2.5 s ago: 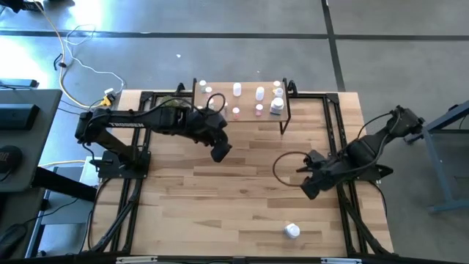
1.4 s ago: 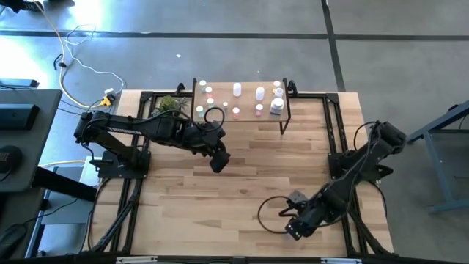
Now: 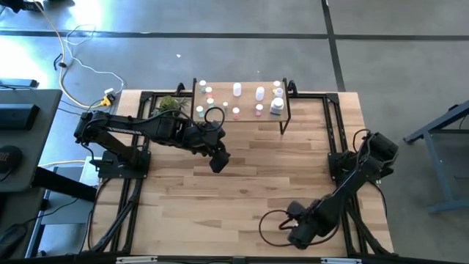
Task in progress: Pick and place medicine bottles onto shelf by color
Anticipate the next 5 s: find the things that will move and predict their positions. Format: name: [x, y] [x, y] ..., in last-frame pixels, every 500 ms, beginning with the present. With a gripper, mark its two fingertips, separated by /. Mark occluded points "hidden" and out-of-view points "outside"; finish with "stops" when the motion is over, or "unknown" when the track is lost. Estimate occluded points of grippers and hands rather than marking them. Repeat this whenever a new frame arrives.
white medicine bottle: hidden hidden [296, 229] [297, 229] hidden hidden hidden hidden [261, 198] [256, 171] [252, 144]
robot's left gripper: [225, 147]/[229, 155] [225, 147]/[229, 155] [225, 147]/[229, 155] [225, 147]/[229, 155] [225, 147]/[229, 155] [225, 147]/[230, 155] [225, 146]/[230, 154] [225, 144]/[228, 153] [224, 137]/[224, 148] [224, 130]/[223, 141] [227, 114]/[227, 127]
robot's right gripper: [298, 232]/[305, 223] [305, 237]/[302, 224] [307, 235]/[300, 223] [310, 232]/[302, 221] [308, 233]/[301, 222] [306, 239]/[299, 228] [303, 239]/[298, 230] [285, 223]/[283, 213] [261, 206]/[262, 197] [253, 179]/[255, 171] [253, 152]/[255, 145]

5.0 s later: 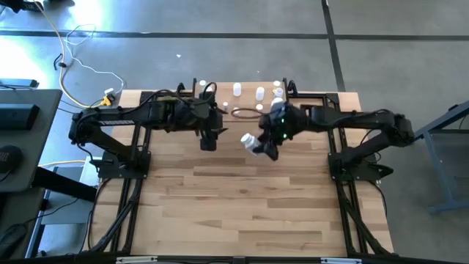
white medicine bottle: [252, 144] [255, 145] [259, 146] [261, 148] [262, 153] [263, 158] [261, 157] [261, 157] [261, 148] [260, 137] [260, 129]
robot's left gripper: [227, 114]/[227, 127] [238, 119]/[236, 132] [244, 125]/[242, 139] [250, 138]/[247, 151] [255, 145]/[250, 158] [259, 145]/[255, 158] [259, 148]/[254, 161] [258, 149]/[254, 160] [258, 150]/[254, 159] [255, 136]/[253, 145] [252, 120]/[252, 129]
robot's right gripper: [253, 152]/[255, 145] [259, 145]/[257, 140] [261, 146]/[258, 142] [265, 152]/[261, 150] [267, 159]/[263, 157] [267, 163]/[263, 161] [265, 161]/[260, 158] [265, 160]/[260, 158] [264, 160]/[259, 158] [258, 146]/[254, 143] [256, 129]/[254, 126]

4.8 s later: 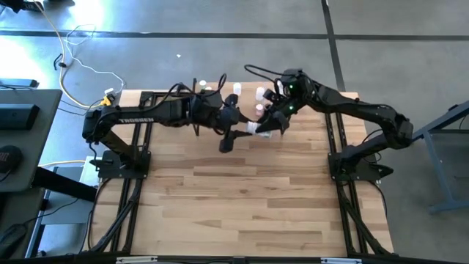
white medicine bottle: [260, 130] [260, 127] [259, 124] [257, 120] [251, 112] [232, 84] [219, 69] [217, 73] [221, 82] [222, 86] [222, 88]
robot's left gripper: [253, 124]/[252, 133] [252, 120]/[252, 128] [252, 119]/[252, 127] [250, 117]/[250, 125] [247, 112]/[247, 119] [230, 85]/[232, 93] [208, 65]/[211, 71] [212, 72]/[215, 78] [214, 80]/[217, 86] [217, 87]/[219, 93] [216, 88]/[219, 94]
robot's right gripper: [256, 132]/[253, 129] [256, 128]/[254, 126] [254, 127]/[253, 124] [255, 122]/[254, 118] [256, 106]/[256, 103] [258, 99]/[258, 95] stops

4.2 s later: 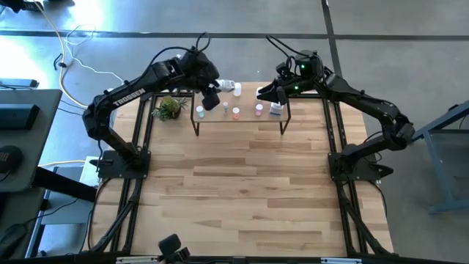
white medicine bottle: [223, 85] [222, 87] [221, 89] [218, 85] [214, 88] [211, 101] [216, 115] [225, 124] [234, 131] [241, 129] [246, 127]
robot's left gripper: [216, 83]/[219, 89] [216, 87]/[219, 94] [215, 87]/[218, 93] [211, 83]/[213, 90] [208, 83]/[211, 90] [202, 96]/[204, 103] [207, 111]/[209, 118] [218, 119]/[219, 125] [228, 128]/[228, 135] [232, 125]/[234, 132] [238, 123]/[240, 129]
robot's right gripper: [257, 97]/[258, 92] [257, 97]/[258, 93] [257, 97]/[258, 92] [257, 97]/[258, 92] [256, 97]/[258, 92] [254, 105]/[254, 98] [247, 103]/[248, 91] [246, 114]/[246, 102] [241, 127]/[240, 114] [242, 133]/[241, 122] [245, 136]/[244, 126]

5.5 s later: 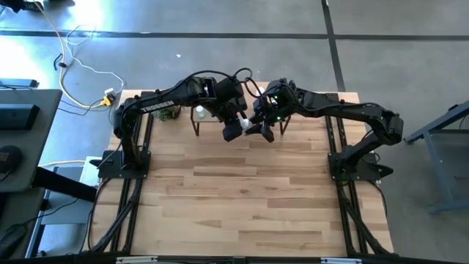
white medicine bottle: [246, 125] [247, 125] [246, 116] [247, 99] [248, 83] [247, 78] stops
robot's left gripper: [240, 122]/[241, 129] [239, 116]/[242, 127] [235, 107]/[238, 118] [229, 93]/[233, 105] [215, 74]/[221, 85] [212, 59]/[217, 72] [221, 56]/[224, 70] [225, 56]/[229, 70] [219, 36]/[223, 48] [228, 41]/[231, 52] [231, 62]/[233, 72]
robot's right gripper: [245, 133]/[245, 127] [246, 132]/[246, 127] [248, 123]/[248, 118] [246, 114]/[247, 109] [247, 91]/[248, 84] [242, 74]/[244, 67] [240, 79]/[241, 73] [241, 81]/[243, 75] [241, 80]/[243, 73] [243, 81]/[246, 75] [243, 84]/[245, 78]

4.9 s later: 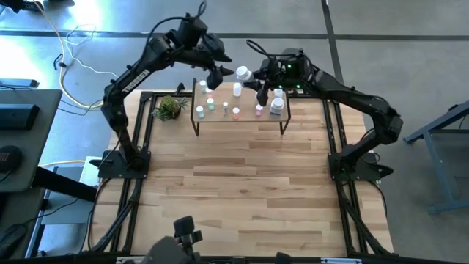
white medicine bottle: [245, 77] [244, 81] [240, 88] [240, 88] [240, 88] [240, 87] [239, 84] [230, 78] [224, 76] [223, 81] [224, 85]
robot's left gripper: [230, 61]/[233, 71] [236, 69]/[237, 81] [239, 77]/[239, 90] [237, 81]/[237, 93] [237, 83]/[237, 91] [237, 83]/[237, 91] [236, 80]/[236, 87] [228, 75]/[229, 82] [218, 71]/[219, 78] [220, 77]/[221, 84] [220, 82]/[222, 88]
robot's right gripper: [244, 83]/[247, 77] [242, 87]/[244, 81] [240, 96]/[241, 90] [239, 97]/[240, 91] [239, 97]/[240, 91] [239, 97]/[241, 89] [240, 95]/[242, 85] [242, 91]/[244, 82] stops

